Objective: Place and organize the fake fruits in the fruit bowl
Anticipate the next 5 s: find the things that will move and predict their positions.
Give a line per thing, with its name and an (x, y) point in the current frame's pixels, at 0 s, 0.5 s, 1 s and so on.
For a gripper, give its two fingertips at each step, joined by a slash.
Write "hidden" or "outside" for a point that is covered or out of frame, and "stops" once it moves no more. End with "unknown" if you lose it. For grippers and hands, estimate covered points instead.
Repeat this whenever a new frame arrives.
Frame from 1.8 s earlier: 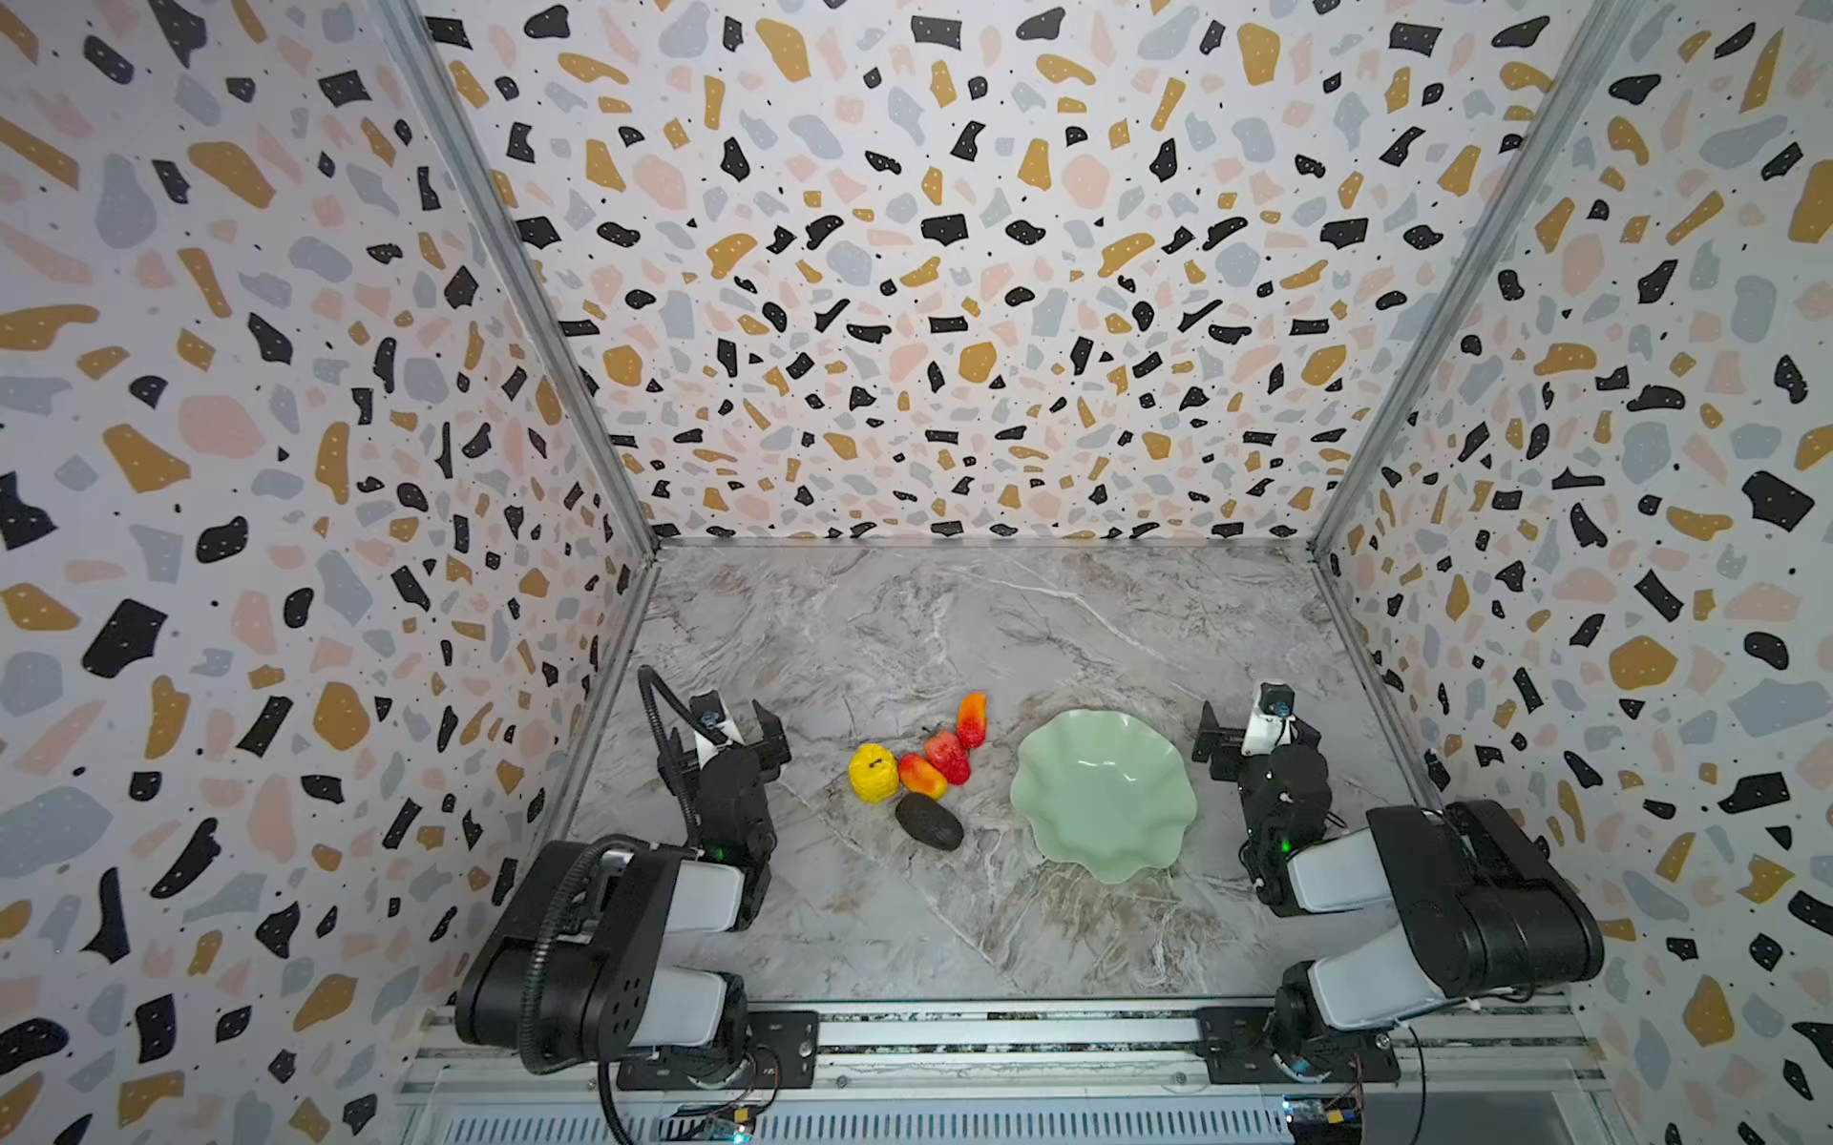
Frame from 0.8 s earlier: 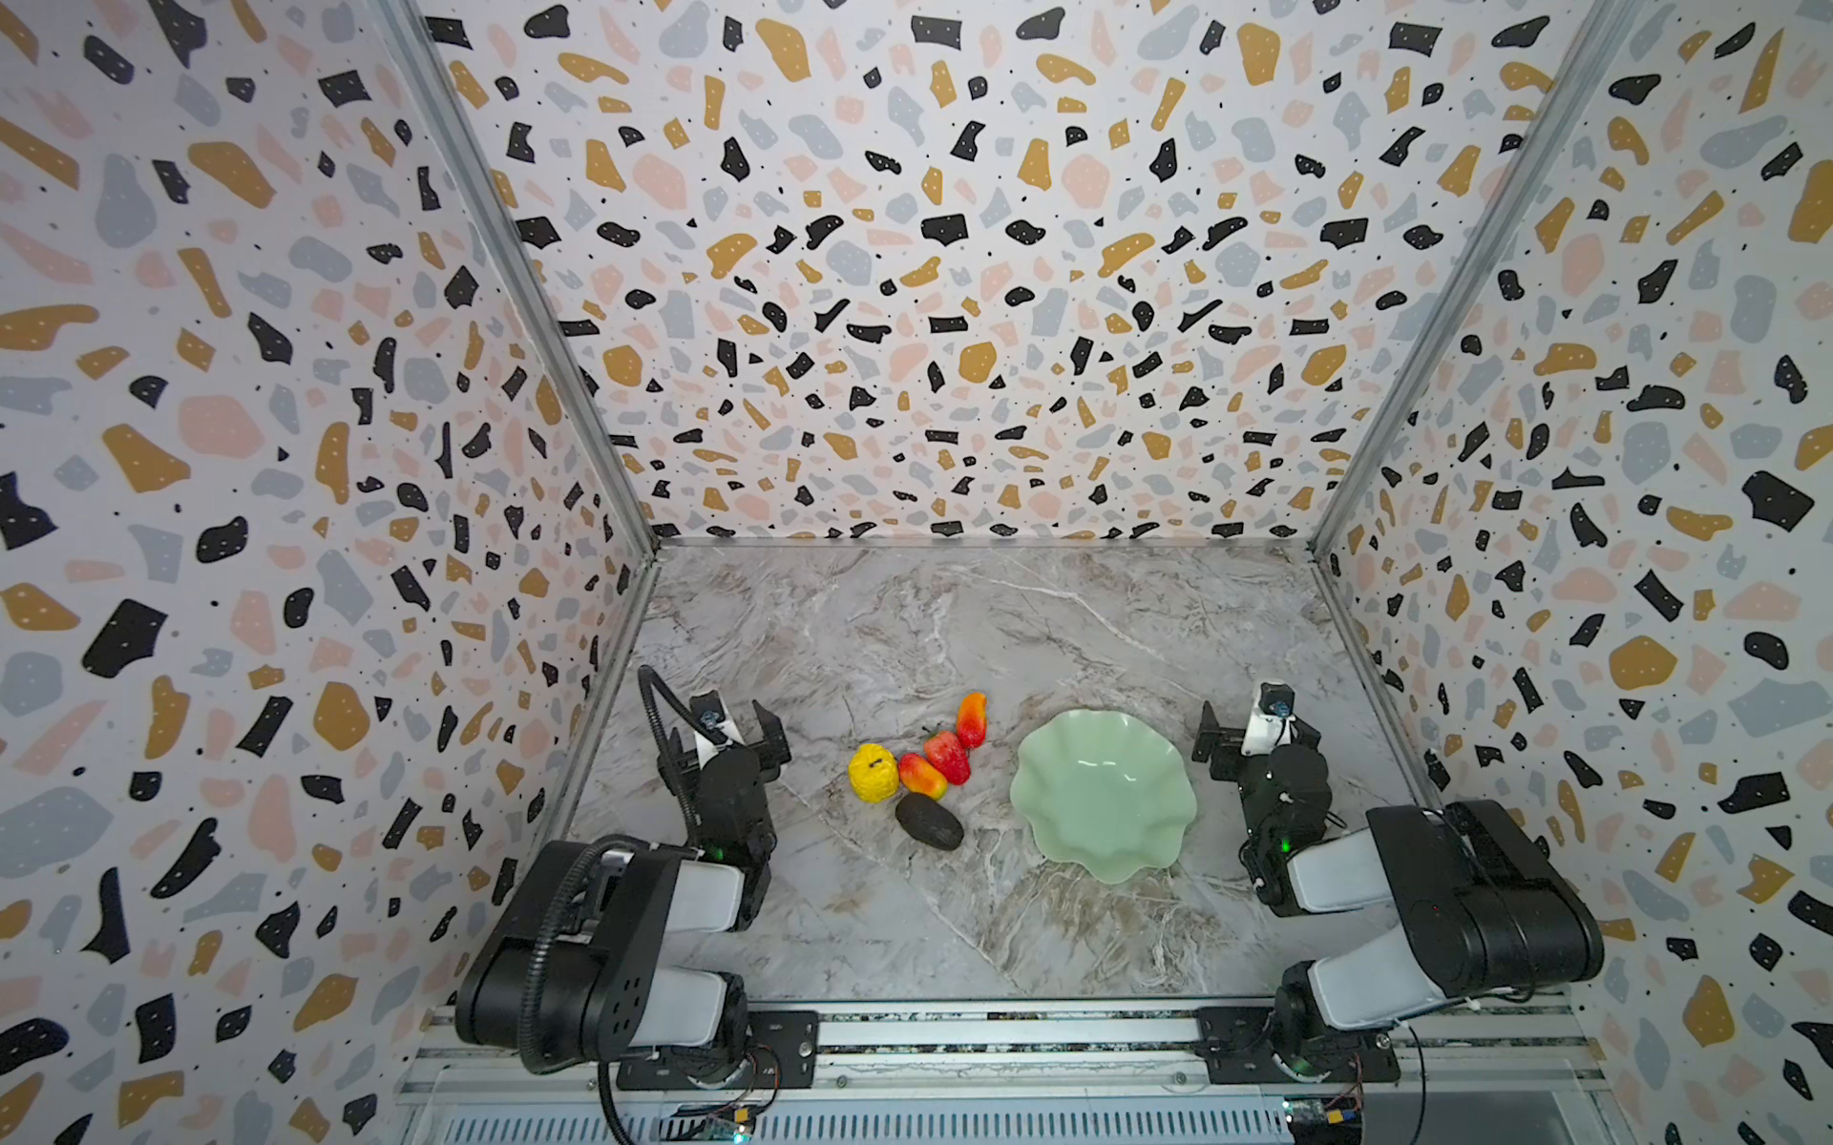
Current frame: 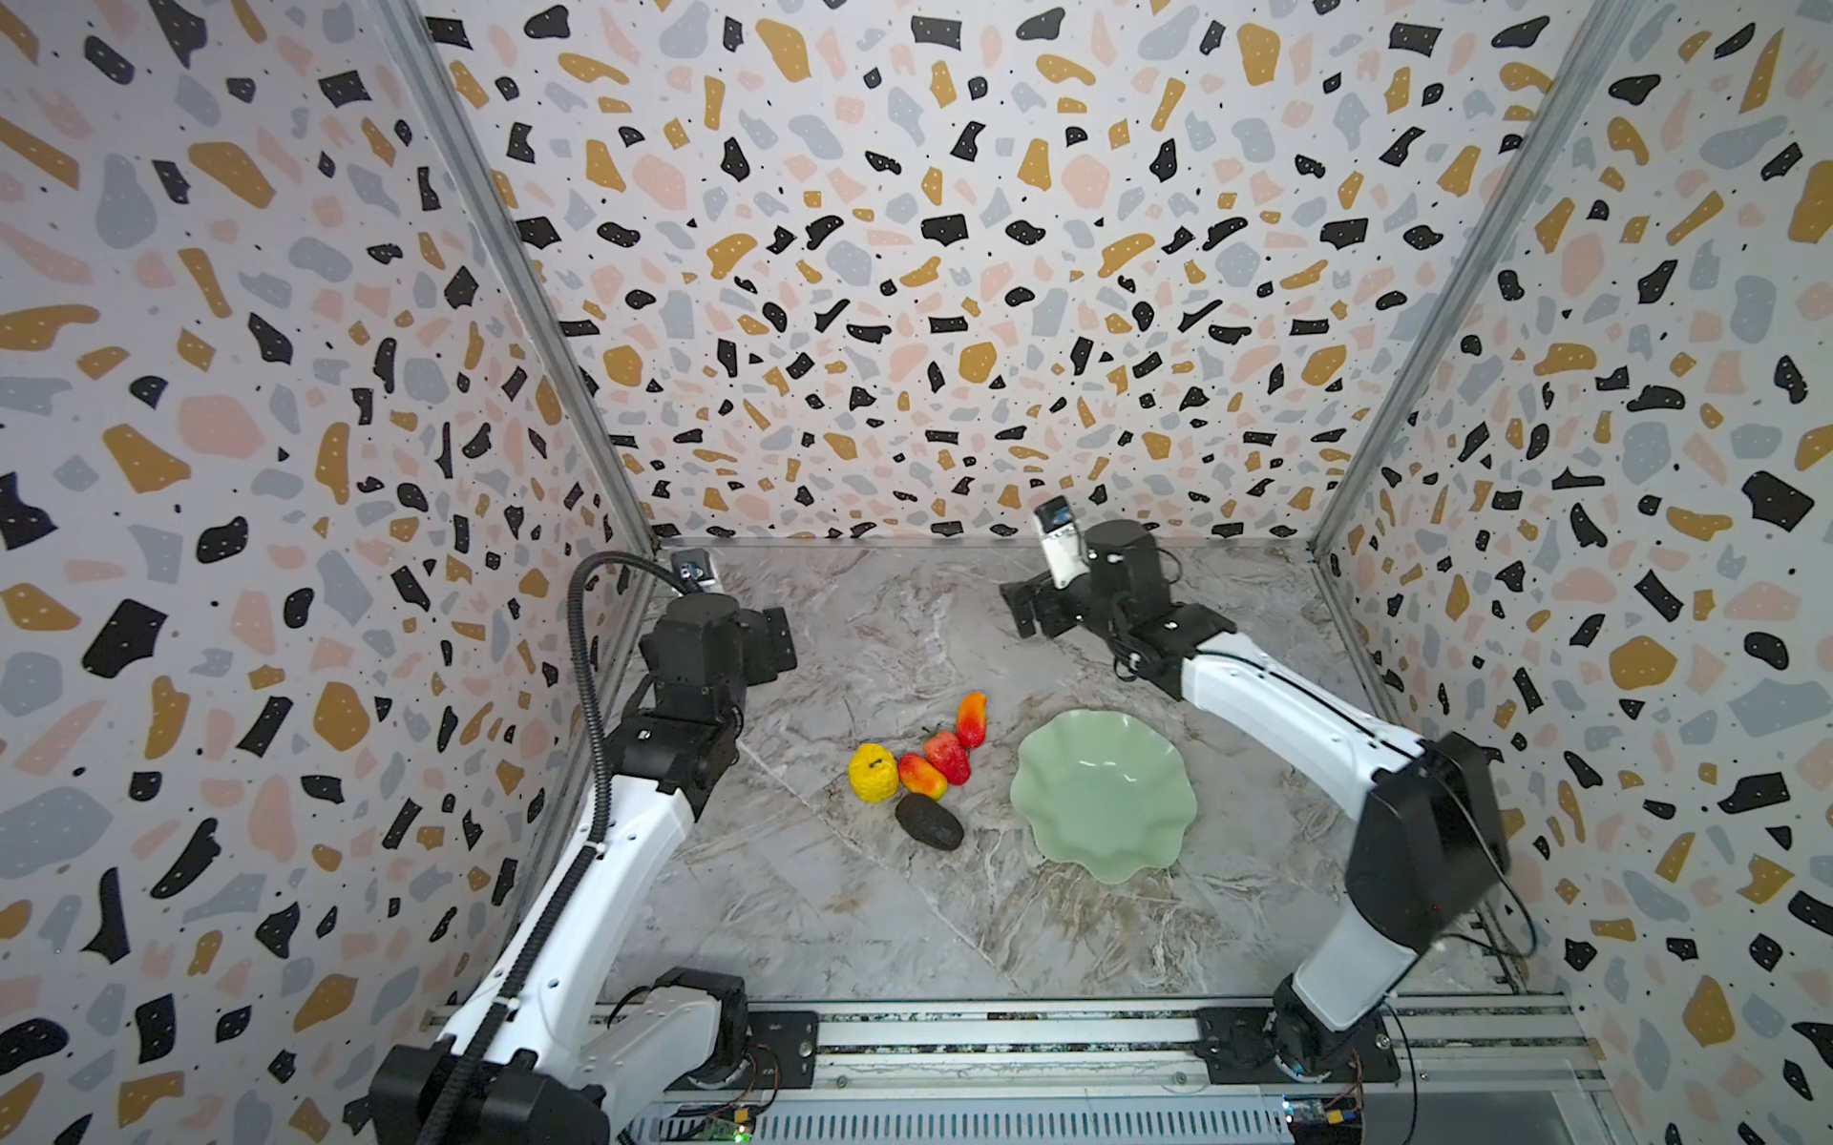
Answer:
yellow fruit: (874, 773) (874, 773) (874, 773) (874, 773) (969, 702) (1048, 722) (1084, 783) (1096, 805) hidden hidden hidden
left gripper: (722, 621)/(782, 610) (768, 696)/(799, 676) (780, 699)/(804, 679) (786, 701)/(806, 681) (789, 703)/(810, 683) stops
right gripper: (1002, 590)/(1066, 564) (894, 767)/(922, 716) (870, 783)/(897, 732) (860, 787)/(882, 747) (961, 718)/(987, 681) (1040, 737)/(1069, 702) (1072, 792)/(1102, 763) (1072, 802)/(1123, 773) (991, 822)/(1026, 770) (933, 841)/(961, 789) (918, 836)/(944, 795)

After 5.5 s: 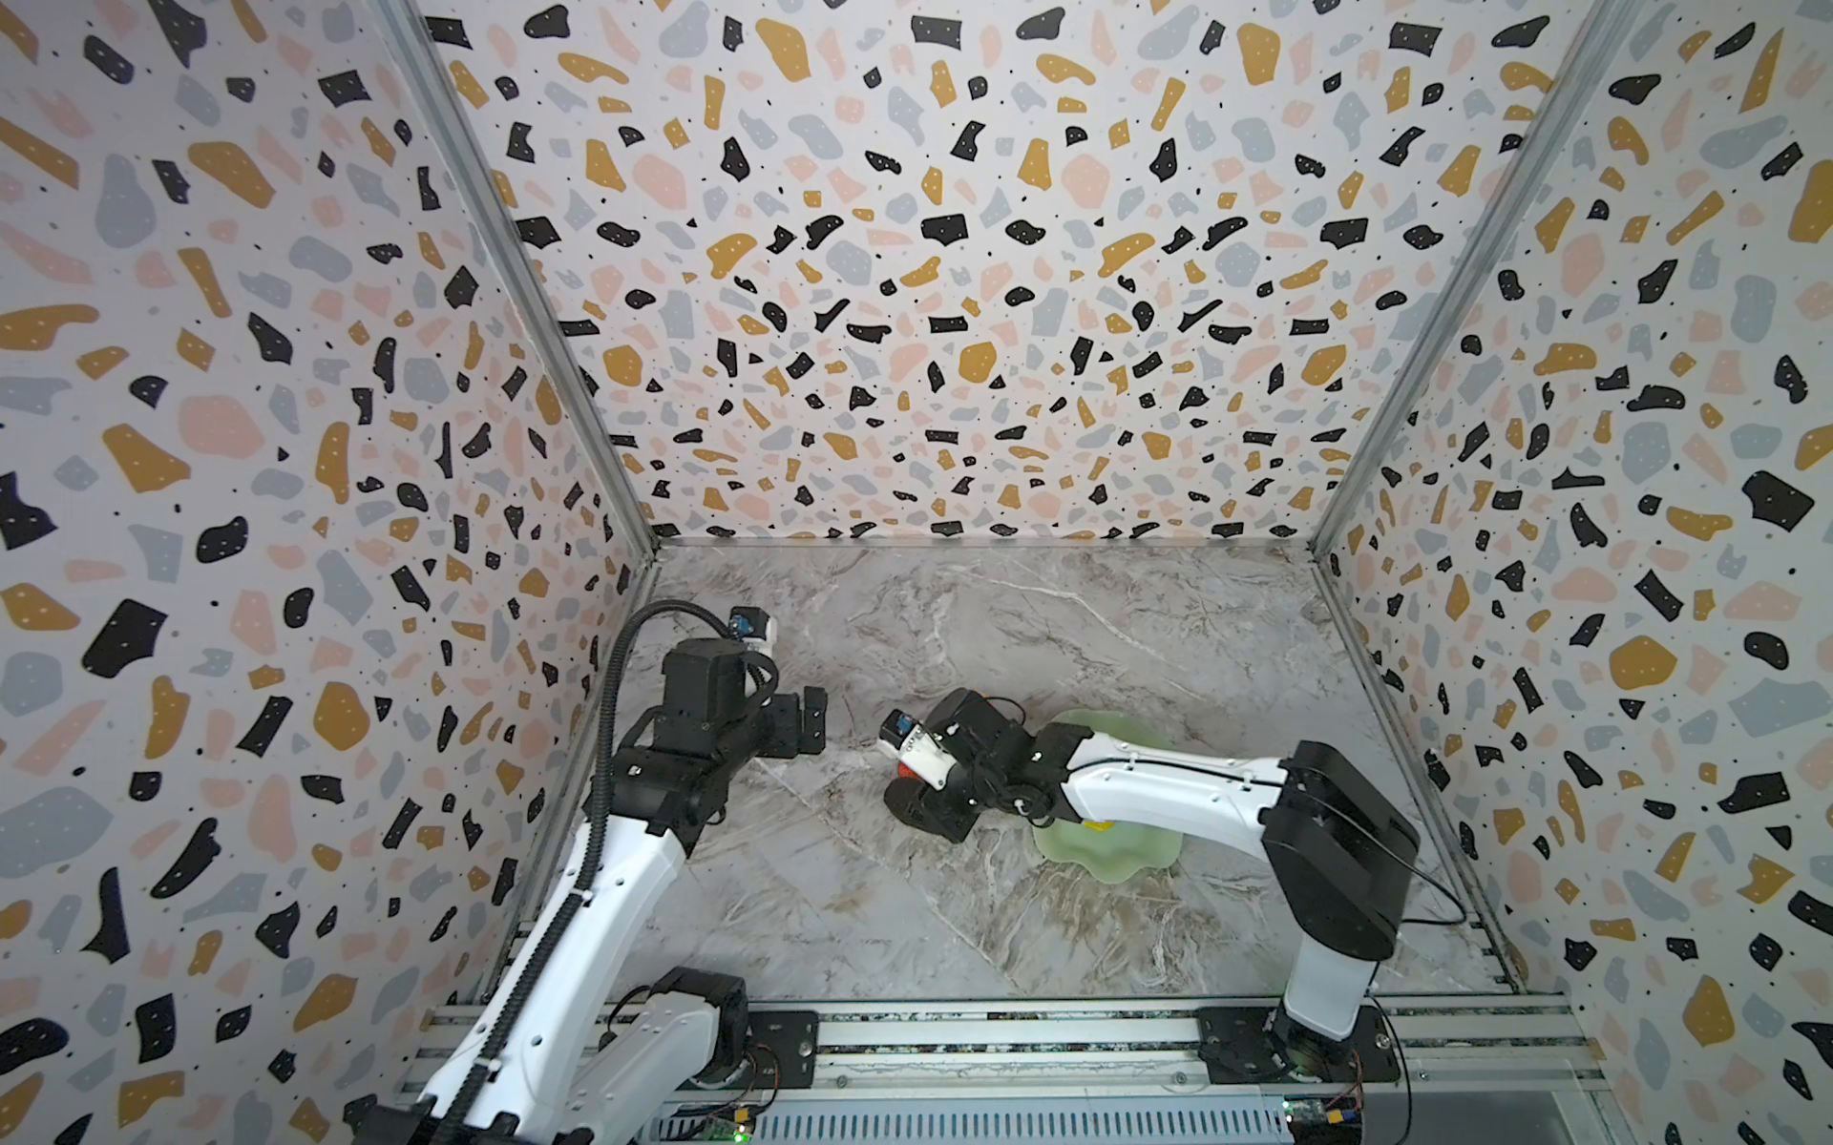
dark avocado: (919, 810) (1075, 744) (1134, 767) (1124, 790) stops
red-orange mango: (922, 776) (922, 776) (922, 776) (922, 776) (922, 776) (922, 776) (922, 776) (927, 765) (960, 732) (1044, 725) (1080, 742)
right gripper: (911, 824)/(934, 793) (1062, 757)/(1094, 734) (1120, 774)/(1154, 759) (1118, 781)/(1165, 768) (1077, 765)/(1138, 745) (959, 786)/(999, 743) (904, 801)/(937, 756) (914, 784)/(940, 753) (950, 750)/(976, 721) (1033, 740)/(1061, 718) (1072, 753)/(1101, 731)

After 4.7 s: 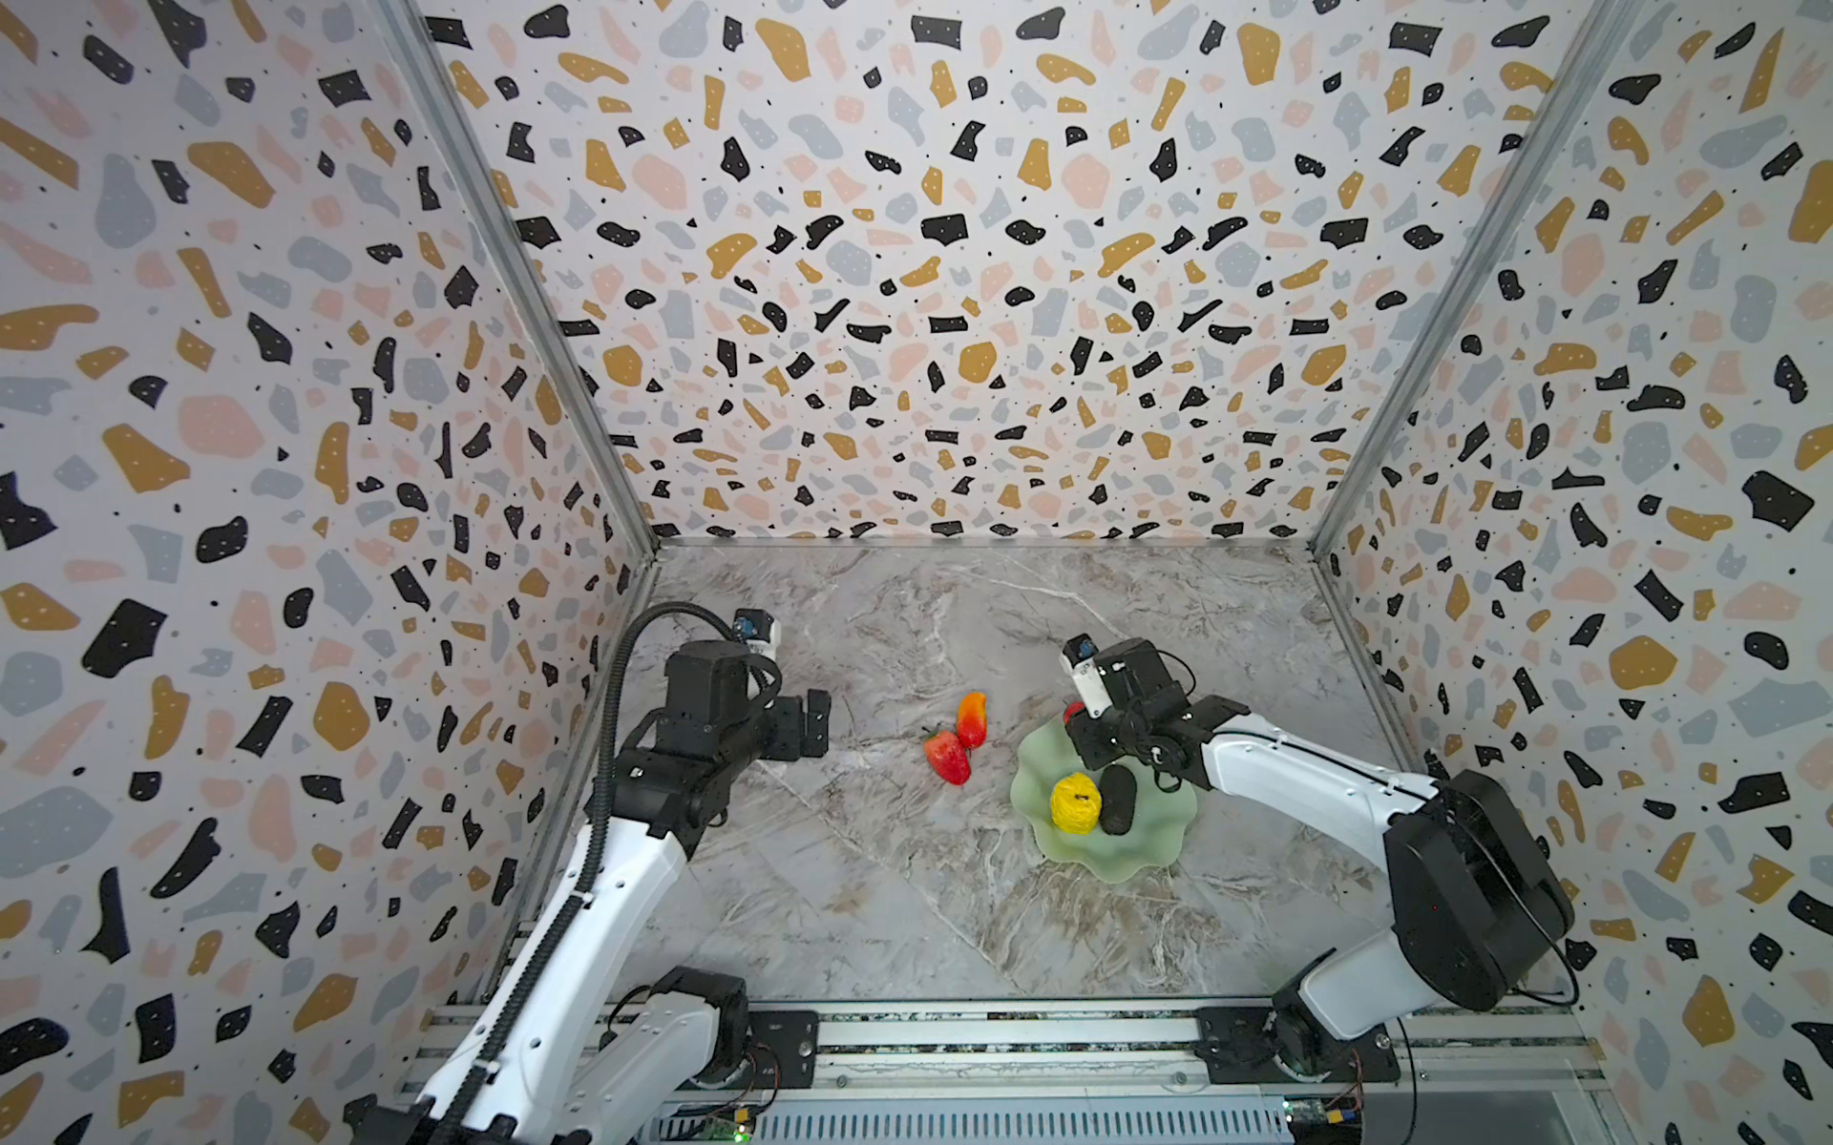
red strawberry: (948, 756) (948, 756) (948, 756) (948, 756) hidden (942, 750) (1061, 698) (1139, 734) (1156, 781) (1157, 799) (1157, 801)
right gripper: (1068, 741)/(1097, 721) (1074, 759)/(1103, 736) (997, 754)/(1034, 719) (934, 773)/(971, 730) (923, 772)/(959, 738) (927, 765)/(959, 736) (1049, 715)/(1084, 689) (1125, 744)/(1160, 728) (1139, 782)/(1176, 770) (1093, 761)/(1151, 748) (1018, 723)/(1070, 700)

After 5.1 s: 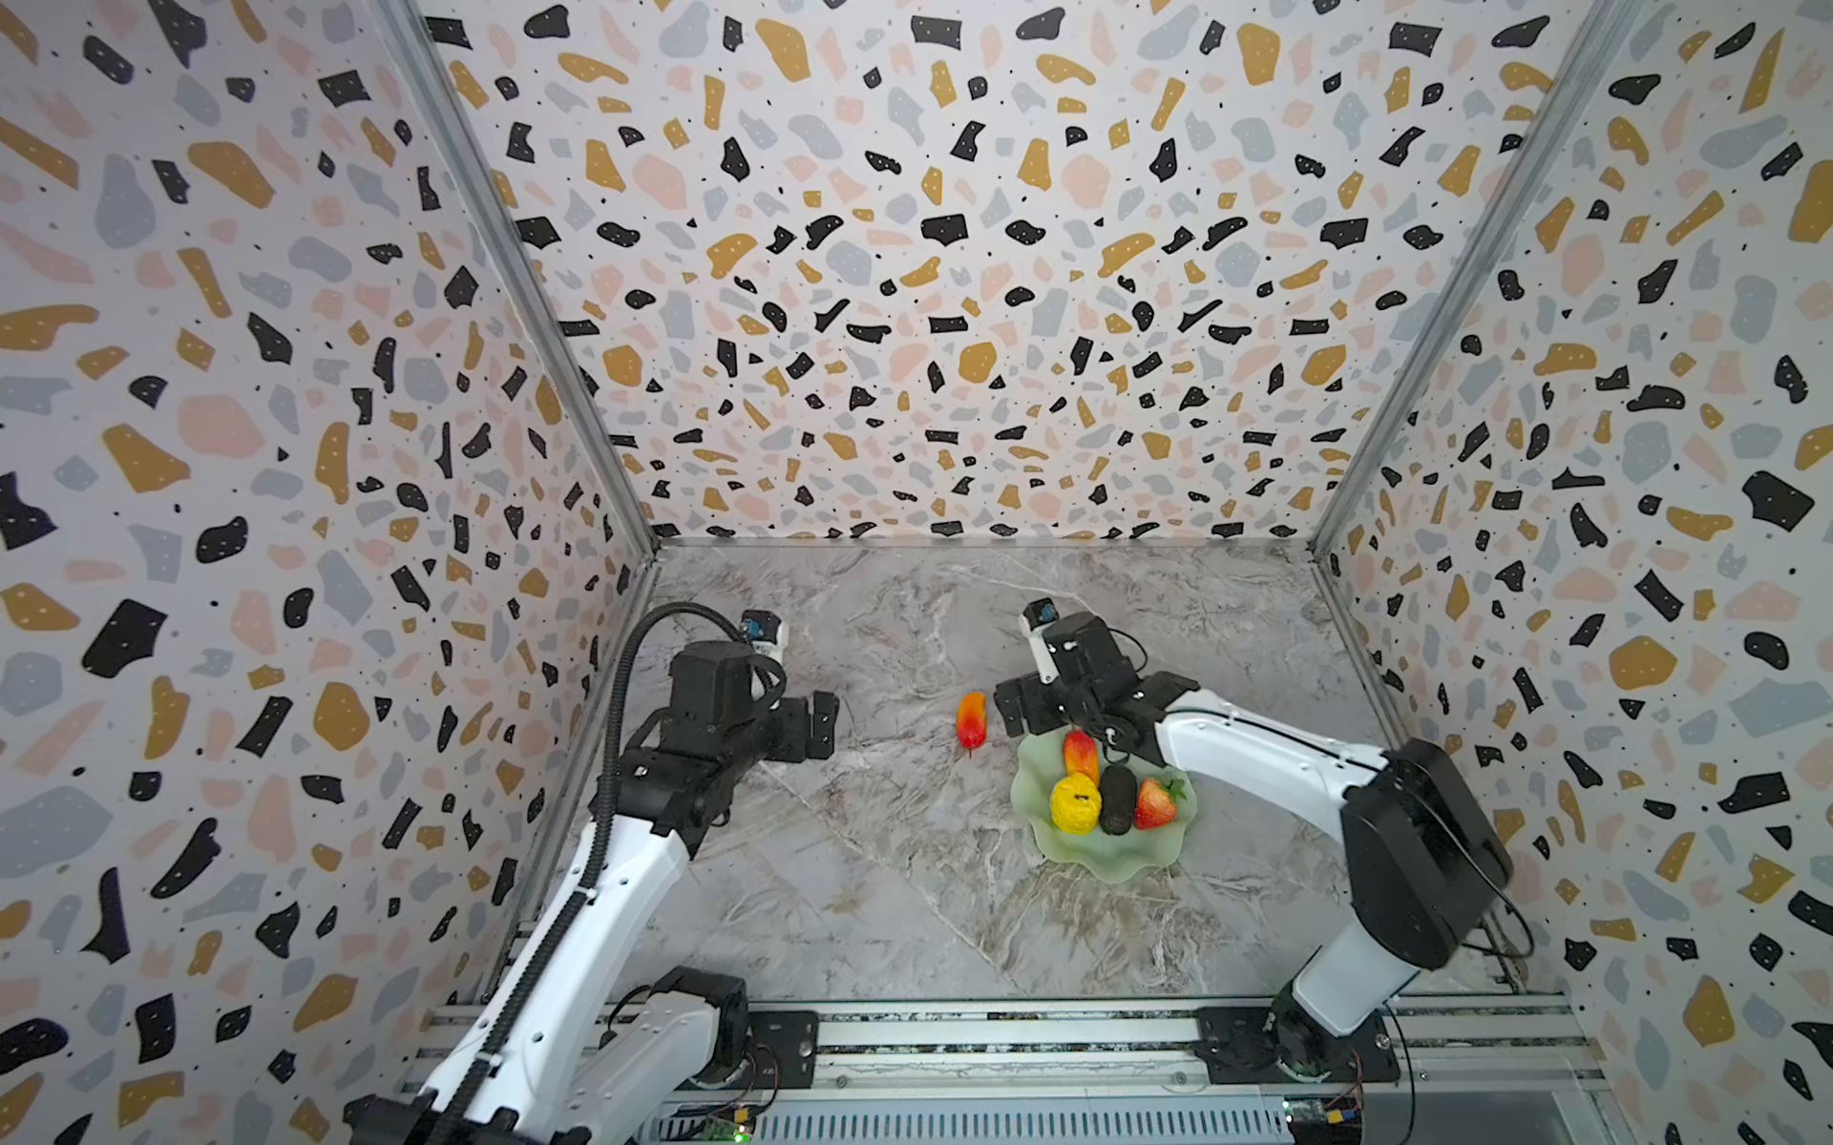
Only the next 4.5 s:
red-orange mango: (971, 718) (971, 718) (968, 718) (974, 708) (1041, 674) (1118, 720) (1124, 743) stops
left gripper: (808, 716)/(833, 696) (808, 716)/(835, 696) (808, 716)/(836, 696) (808, 716)/(836, 696) (808, 716)/(836, 696) (808, 716)/(836, 696) (808, 716)/(836, 696) (807, 701)/(840, 684) (743, 685)/(801, 664) (685, 707)/(758, 669)
right gripper: (1002, 716)/(1054, 690) (947, 728)/(997, 703) (945, 731)/(989, 710) (959, 717)/(993, 699) (1034, 688)/(1063, 665) (1104, 731)/(1133, 708) (1108, 752)/(1139, 729) (1108, 719)/(1167, 701) (1207, 682)/(1291, 690) (1209, 701)/(1297, 716)

